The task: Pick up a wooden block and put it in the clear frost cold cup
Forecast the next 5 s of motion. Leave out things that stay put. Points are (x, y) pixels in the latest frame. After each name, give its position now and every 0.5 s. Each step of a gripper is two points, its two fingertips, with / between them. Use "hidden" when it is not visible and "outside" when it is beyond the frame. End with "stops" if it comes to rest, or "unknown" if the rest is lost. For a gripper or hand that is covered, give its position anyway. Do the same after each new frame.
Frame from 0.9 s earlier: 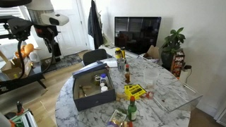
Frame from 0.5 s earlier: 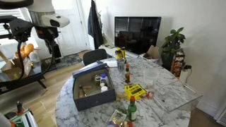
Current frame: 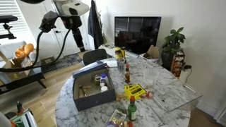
wooden block: (123, 96) (123, 96) (123, 96) (123, 96) (123, 96) (123, 96) (123, 96) (123, 96) (123, 96) (127, 89) (133, 77)
gripper: (84, 52)/(82, 44) (92, 50)/(92, 42) (111, 69)/(114, 58) (117, 80)/(122, 69) (120, 89)/(127, 81) (123, 92)/(128, 84) (123, 97)/(128, 88) (125, 100)/(129, 91) (124, 99)/(126, 95) (125, 97)/(126, 95) (130, 81)/(131, 79)

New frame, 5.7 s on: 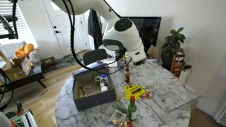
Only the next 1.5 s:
wooden block: (142, 61) (149, 66) (152, 72) (149, 86)
gripper: (142, 64)/(143, 62) (149, 68)/(150, 66) (153, 72)/(155, 70) (148, 69)/(152, 61)

